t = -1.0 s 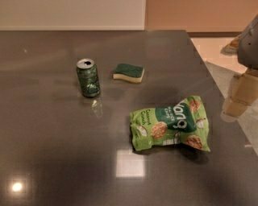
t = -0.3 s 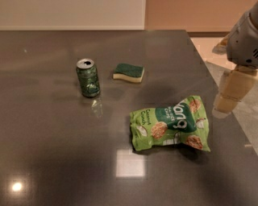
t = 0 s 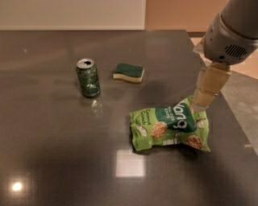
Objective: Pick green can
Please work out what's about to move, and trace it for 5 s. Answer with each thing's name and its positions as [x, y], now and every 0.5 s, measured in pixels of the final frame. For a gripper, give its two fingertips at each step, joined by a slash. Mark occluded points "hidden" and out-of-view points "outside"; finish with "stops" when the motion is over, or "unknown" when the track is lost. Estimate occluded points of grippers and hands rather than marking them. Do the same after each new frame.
green soda can: [88, 78] [88, 78] [88, 78] [88, 78] [88, 78] [88, 78] [88, 78] [88, 78] [88, 77] [86, 69] [83, 59]
robot gripper: [198, 108]/[196, 50] [169, 100]/[171, 48] [145, 95]/[149, 48] [125, 92]/[130, 48] [109, 91]/[116, 50] [96, 93]/[104, 54] [87, 90]/[96, 56] [82, 86]/[89, 60] [83, 80]/[87, 67] [81, 71]/[85, 58] [78, 62]/[82, 48]

